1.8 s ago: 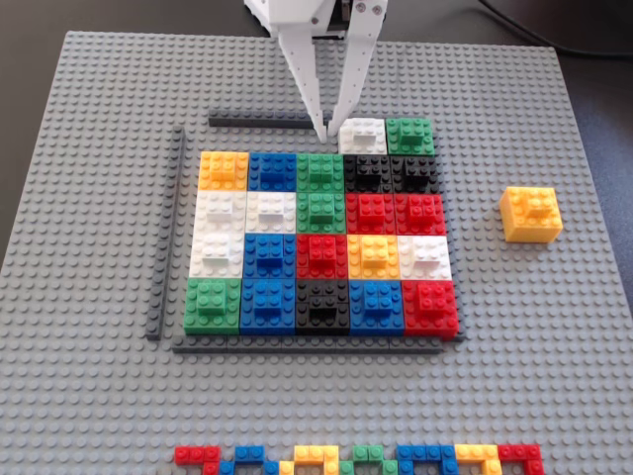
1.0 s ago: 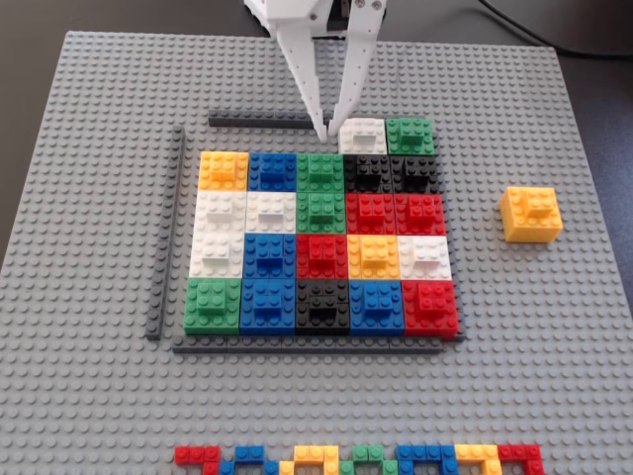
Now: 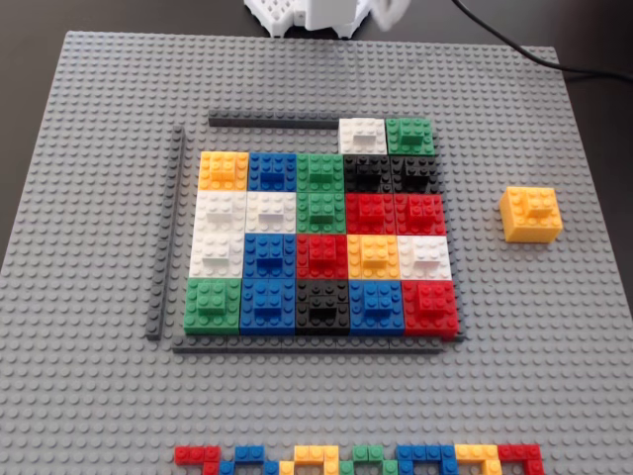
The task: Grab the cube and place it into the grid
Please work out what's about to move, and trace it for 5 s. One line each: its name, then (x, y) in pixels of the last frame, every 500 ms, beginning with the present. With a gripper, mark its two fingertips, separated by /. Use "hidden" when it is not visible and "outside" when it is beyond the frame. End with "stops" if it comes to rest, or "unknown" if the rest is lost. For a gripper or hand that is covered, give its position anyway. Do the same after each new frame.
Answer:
yellow toy brick cube: (531, 214) (531, 214) (531, 214) (531, 214) (531, 214) (531, 214) (531, 214) (531, 214) (531, 213) (532, 198) (533, 129)
white robot gripper: (384, 29)/(391, 26) (460, 29)/(468, 26) (529, 48)/(537, 46) (557, 130)/(580, 129) (538, 168)/(624, 168) (528, 192)/(619, 191) (525, 199)/(613, 198) (523, 203)/(585, 202) (522, 205)/(559, 204) (525, 188)/(558, 186) (521, 114)/(559, 110)

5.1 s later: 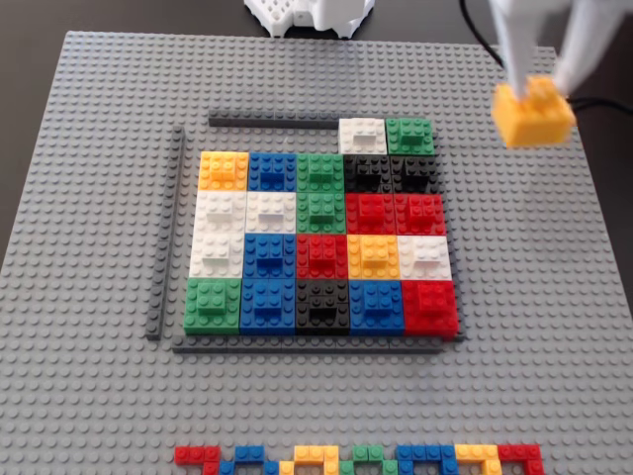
yellow toy brick cube: (533, 113) (378, 60) (353, 87) (328, 114) (314, 131) (316, 136) stops
white robot gripper: (520, 97)/(559, 92) (361, 39)/(402, 39) (337, 67)/(375, 68) (313, 96)/(348, 96) (300, 116)/(332, 117) (302, 123)/(334, 124) (304, 130)/(336, 131) (301, 132)/(339, 134) (296, 133)/(341, 136) (295, 130)/(345, 134) (304, 96)/(357, 98)

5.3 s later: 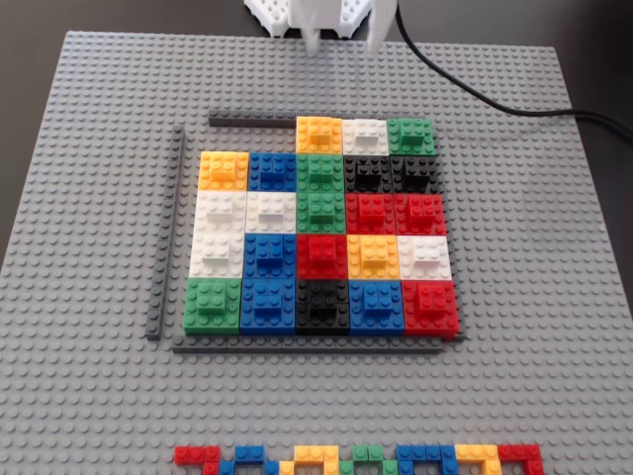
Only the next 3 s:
white robot gripper: (313, 53)/(372, 51) outside (327, 76)/(334, 72) (319, 124)/(326, 118) (316, 134)/(323, 130) stops

